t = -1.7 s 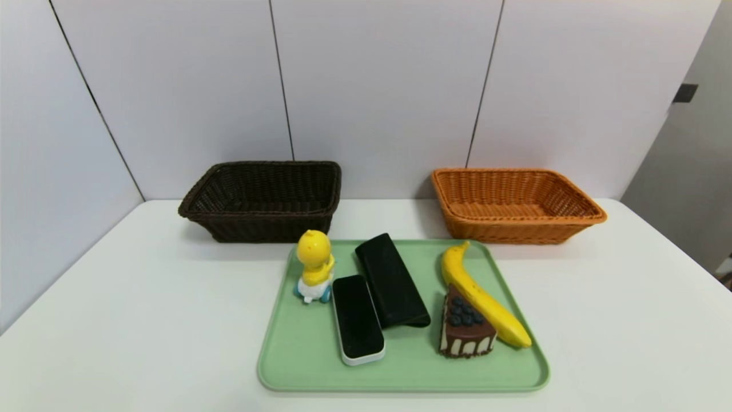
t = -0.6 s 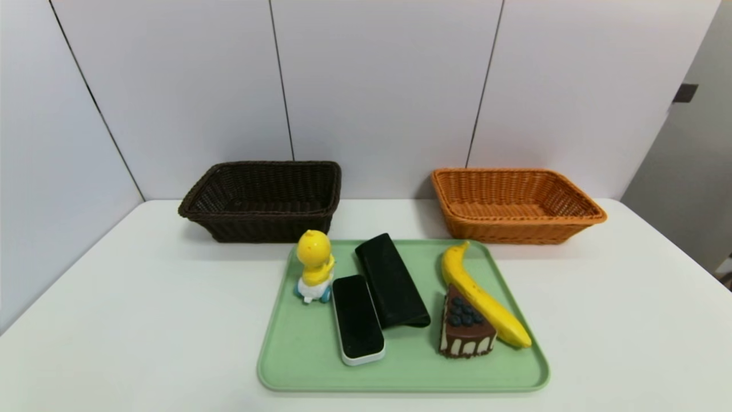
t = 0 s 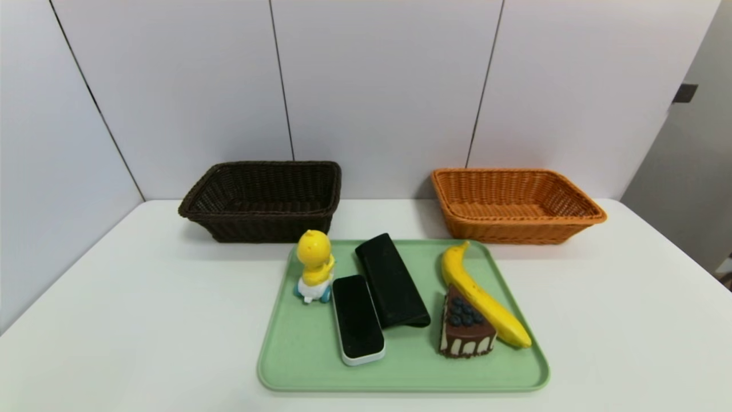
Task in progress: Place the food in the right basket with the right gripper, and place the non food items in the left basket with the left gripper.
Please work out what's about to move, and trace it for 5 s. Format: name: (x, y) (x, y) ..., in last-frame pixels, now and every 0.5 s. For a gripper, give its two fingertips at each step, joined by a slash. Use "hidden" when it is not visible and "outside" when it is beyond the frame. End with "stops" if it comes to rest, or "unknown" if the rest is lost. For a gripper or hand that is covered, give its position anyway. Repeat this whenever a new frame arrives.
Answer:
robot's left gripper: outside outside/(41, 375) (31, 287)/(110, 278) (133, 252)/(195, 255) (219, 272)/(269, 299) (256, 283)/(302, 321) (277, 272)/(321, 306) (291, 265)/(336, 292) (302, 258)/(345, 283) (306, 259)/(349, 282) (303, 252)/(347, 272)
robot's right gripper: outside outside outside (685, 318)/outside (649, 331)/(701, 295) (627, 314)/(672, 278) (611, 312)/(656, 276) (610, 317)/(655, 281) (613, 321)/(657, 282) (618, 329)/(661, 287) (620, 332)/(663, 289)

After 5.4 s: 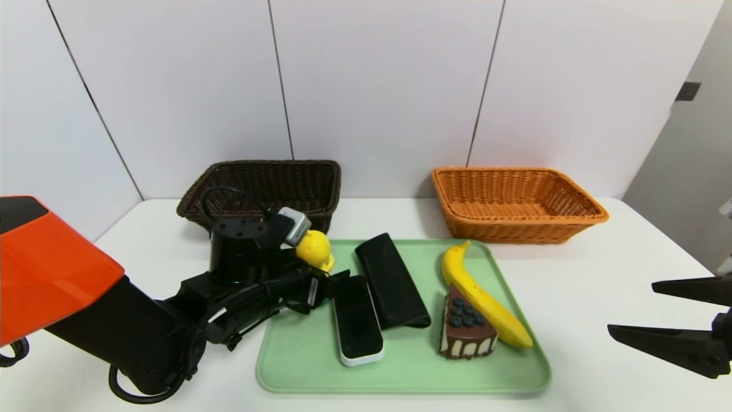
yellow duck toy: (313, 268) (322, 254) (324, 251) (319, 250) (297, 213) (274, 174) (254, 141) (257, 148) (256, 161) (258, 173) (267, 182)
robot's left gripper: (305, 253)/(348, 272) (315, 257)/(336, 266) (316, 256)/(334, 264) (311, 256)/(330, 265) (304, 257)/(324, 267) (267, 194)/(289, 202) (245, 153)/(268, 157) (253, 155)/(273, 158) (247, 171)/(265, 173) (252, 185)/(269, 186) (252, 187)/(274, 188)
robot's right gripper: (621, 336)/(663, 293) (622, 339)/(664, 295) (624, 341)/(666, 297) (624, 342)/(666, 298) (628, 345)/(670, 301) (630, 345)/(672, 300) (620, 310)/(665, 269) (616, 304)/(661, 264) (615, 309)/(660, 269) stops

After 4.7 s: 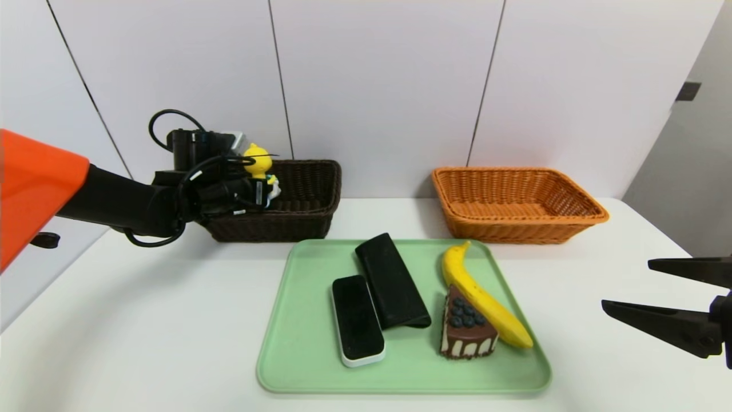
yellow duck toy: (260, 177) (273, 186) stops
robot's left gripper: (253, 186)/(270, 188) (247, 184)/(277, 186) (229, 160)/(269, 163) (200, 140)/(252, 141) (226, 183)/(288, 186) (278, 235)/(344, 232) (301, 273)/(366, 271) (315, 301)/(380, 304) (323, 311)/(388, 315) (328, 320)/(392, 327) (327, 321)/(392, 329)
robot's right gripper: (614, 311)/(659, 270) (612, 311)/(657, 271) (613, 311)/(658, 270) (616, 311)/(661, 270) (615, 323)/(660, 282) (614, 329)/(658, 288) (614, 338)/(659, 296) (616, 344)/(660, 301) stops

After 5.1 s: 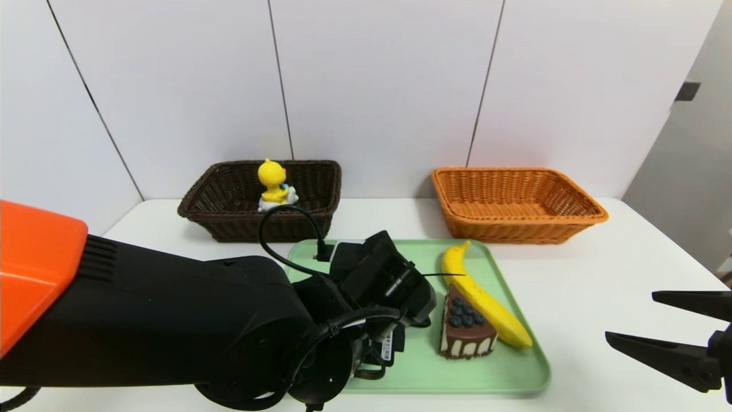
black and white phone-like device: hidden hidden hidden hidden hidden hidden hidden (277, 158) (288, 174) (300, 190) (302, 194)
robot's left gripper: (327, 322)/(391, 330) (324, 322)/(388, 330) (324, 317)/(386, 323) (330, 316)/(377, 320) (336, 317)/(370, 320) (316, 305)/(351, 307) (288, 223)/(324, 223) (262, 164)/(295, 163) (277, 167)/(305, 165) (288, 185)/(313, 184) (280, 185)/(317, 183)
robot's right gripper: (618, 344)/(663, 303) (620, 348)/(665, 307) (620, 349)/(666, 308) (621, 351)/(666, 310) (622, 352)/(667, 310) (624, 356)/(669, 314) (627, 356)/(672, 313) (629, 356)/(675, 312) (628, 360)/(673, 317) stops

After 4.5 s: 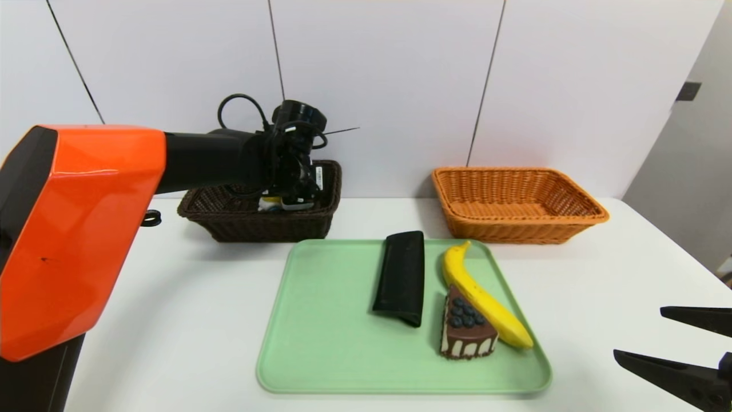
robot's left gripper: (287, 185)/(313, 183) (281, 185)/(317, 183) (274, 167)/(319, 164) (304, 169)/(359, 165) (342, 218)/(401, 214) (362, 251)/(420, 252) (366, 268)/(421, 271) (368, 272)/(423, 275) (372, 274)/(427, 279) (372, 274)/(428, 279) (386, 275)/(413, 277)

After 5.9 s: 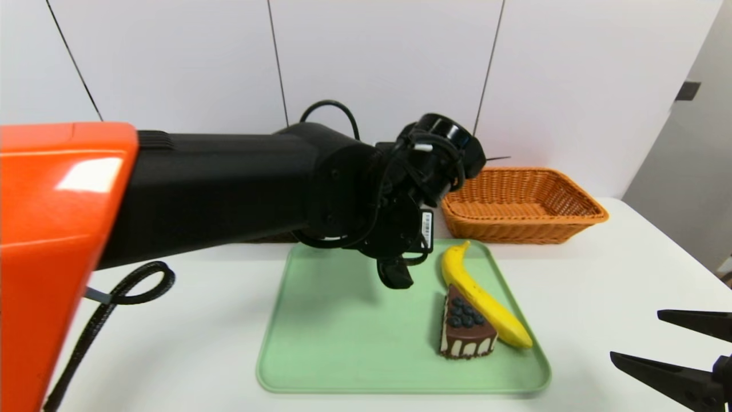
black glasses case: (399, 237) (338, 184) (284, 138) (283, 143) (289, 161) (288, 175) (289, 193) (291, 199) stops
robot's left gripper: (382, 228)/(393, 229) (312, 164)/(322, 165) (273, 140)/(281, 143) (272, 144)/(279, 149) (280, 160)/(286, 165) (283, 174)/(288, 179) (275, 168)/(295, 187) (261, 132)/(297, 154) (239, 123)/(292, 129) (243, 191)/(307, 183) (201, 262)/(274, 258)
robot's right gripper: (623, 365)/(669, 322) (624, 364)/(670, 321) (625, 365)/(671, 322) (624, 368)/(670, 326) (625, 371)/(672, 330) (625, 371)/(673, 331) (626, 371)/(673, 331) (626, 371)/(673, 331) (623, 356)/(671, 317) (614, 329)/(662, 295) (576, 296)/(622, 266)

